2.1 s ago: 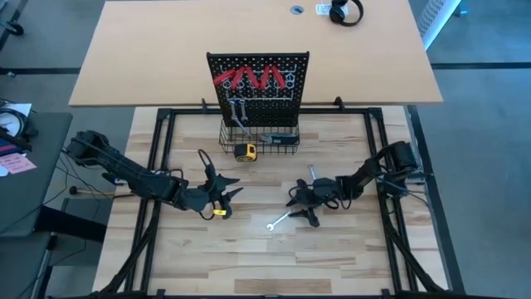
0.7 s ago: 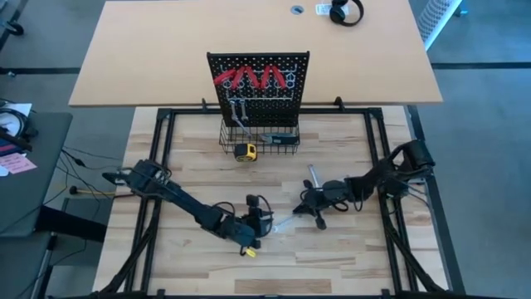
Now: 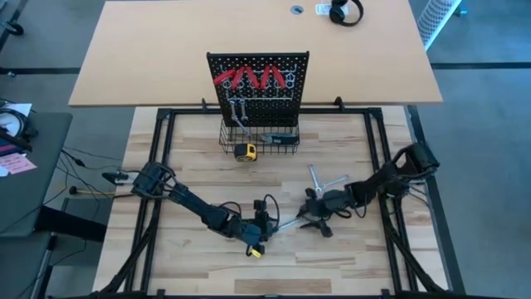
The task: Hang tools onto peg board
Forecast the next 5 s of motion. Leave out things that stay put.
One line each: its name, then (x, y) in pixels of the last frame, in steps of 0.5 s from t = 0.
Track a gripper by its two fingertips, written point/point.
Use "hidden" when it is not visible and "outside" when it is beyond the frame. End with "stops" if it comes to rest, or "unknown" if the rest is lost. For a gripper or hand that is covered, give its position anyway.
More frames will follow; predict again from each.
robot's right gripper: (301, 227)/(297, 217) (293, 224)/(292, 218) (292, 223)/(291, 220) (292, 222)/(291, 220) (291, 222)/(290, 220) (288, 220)/(287, 217) (297, 225)/(295, 216) (296, 225)/(295, 222) (295, 225)/(295, 224) (294, 223)/(294, 223) (308, 214)/(308, 213)

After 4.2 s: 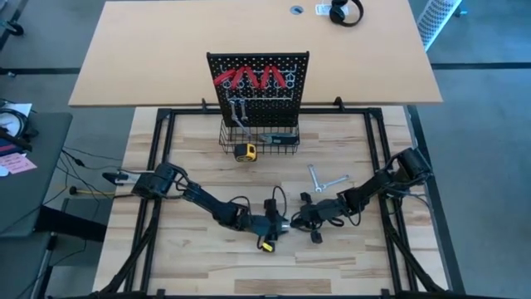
small silver wrench: (283, 223) (283, 222) (284, 221) (285, 219) (285, 221) (288, 222) (292, 209) (292, 203) stops
robot's left gripper: (287, 222)/(287, 231) (282, 222)/(283, 223) (285, 221)/(285, 221) (288, 219)/(288, 219) (289, 219)/(289, 219) (291, 219)/(291, 228) (292, 213)/(294, 222) (287, 190)/(293, 196) (295, 192)/(301, 198) (290, 195)/(295, 199) (290, 201)/(291, 202)
robot's right gripper: (294, 225)/(294, 225) (299, 215)/(299, 215) (308, 215)/(308, 214) (298, 223)/(297, 211) (293, 219)/(293, 216) (296, 217)/(296, 216) (299, 218)/(298, 212) (313, 213)/(311, 206) (314, 213)/(312, 206) (315, 216)/(313, 209) (315, 218)/(313, 210)

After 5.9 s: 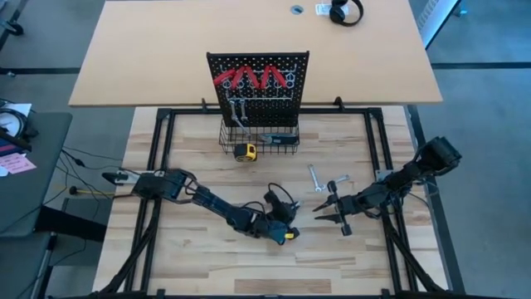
small silver wrench: (293, 208) (289, 211) (280, 218) (280, 218) (277, 218) (277, 219) (277, 220) (266, 206) (256, 185) (254, 157) (252, 132)
robot's left gripper: (298, 206)/(298, 206) (296, 205)/(296, 205) (284, 215)/(284, 216) (283, 214)/(283, 215) (279, 210)/(282, 217) (271, 217)/(273, 225) (271, 221)/(272, 224) (266, 218)/(266, 218) (256, 194)/(256, 194) (258, 148)/(258, 148) (254, 132)/(254, 132)
robot's right gripper: (315, 218)/(313, 211) (306, 217)/(304, 211) (293, 218)/(290, 211) (285, 222)/(282, 213) (284, 216)/(283, 215) (286, 218)/(285, 217) (287, 219)/(286, 217) (288, 222)/(286, 216) (288, 218)/(286, 210) stops

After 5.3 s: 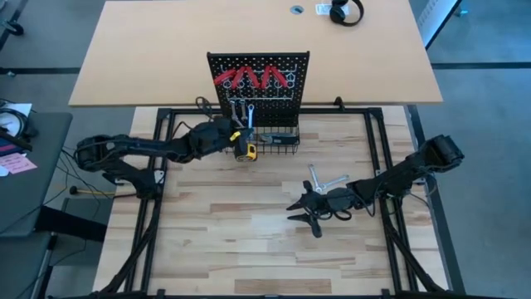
robot's left gripper: (253, 129)/(253, 129) (251, 127)/(251, 127) (254, 131)/(254, 131) (252, 126)/(252, 126) (253, 128)/(253, 128) (253, 128)/(253, 128) (251, 129)/(251, 129) (253, 130)/(253, 130) (251, 125)/(251, 125) (247, 120)/(249, 121) (249, 128)/(251, 130)

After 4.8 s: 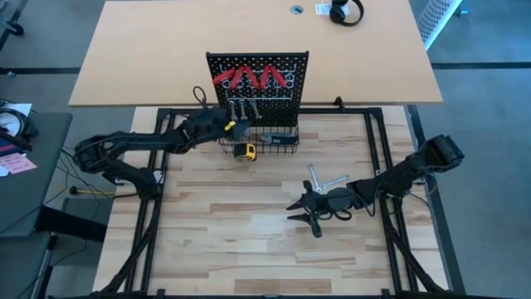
silver combination wrench: (314, 178) (314, 178) (314, 178) (307, 185) (289, 205) (275, 220) (275, 220) (271, 218) (272, 214) stops
robot's left gripper: (248, 122)/(251, 123) (246, 149)/(248, 152) (236, 193)/(238, 196) (244, 210)/(246, 213) (243, 219)/(244, 223) (242, 219)/(244, 223) (243, 216)/(244, 220) (248, 213)/(249, 217) (252, 229)/(252, 233) (261, 225)/(262, 233) (260, 210)/(262, 220)
robot's right gripper: (287, 218)/(286, 210) (293, 215)/(292, 207) (316, 199)/(318, 191) (309, 175)/(318, 166) (285, 207)/(288, 195) (272, 223)/(271, 209) (271, 229)/(268, 216) (270, 221)/(269, 219) (267, 213)/(267, 213) (265, 224)/(264, 218) (274, 240)/(271, 231)

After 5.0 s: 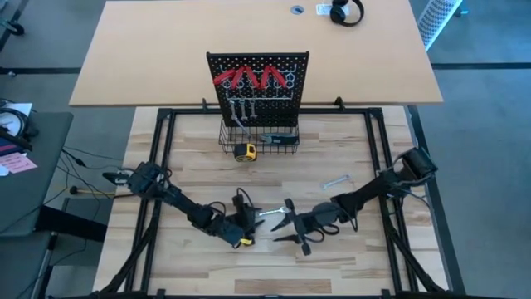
silver combination wrench: (273, 212) (270, 214) (267, 216) (263, 217) (255, 219) (250, 220) (251, 222) stops
robot's left gripper: (260, 210)/(262, 220) (259, 218)/(259, 219) (259, 219)/(259, 219) (259, 219)/(259, 219) (252, 219)/(252, 219) (246, 224)/(247, 227) (249, 217)/(250, 227) (250, 217)/(251, 225) (253, 221)/(253, 229) stops
robot's right gripper: (274, 240)/(271, 231) (276, 243)/(273, 235) (274, 231)/(272, 220) (265, 227)/(264, 217) (257, 224)/(256, 216) (259, 220)/(259, 219) (257, 222)/(257, 222) (257, 226)/(257, 226) (256, 226)/(256, 226) (255, 227)/(255, 226) (254, 229)/(253, 220)

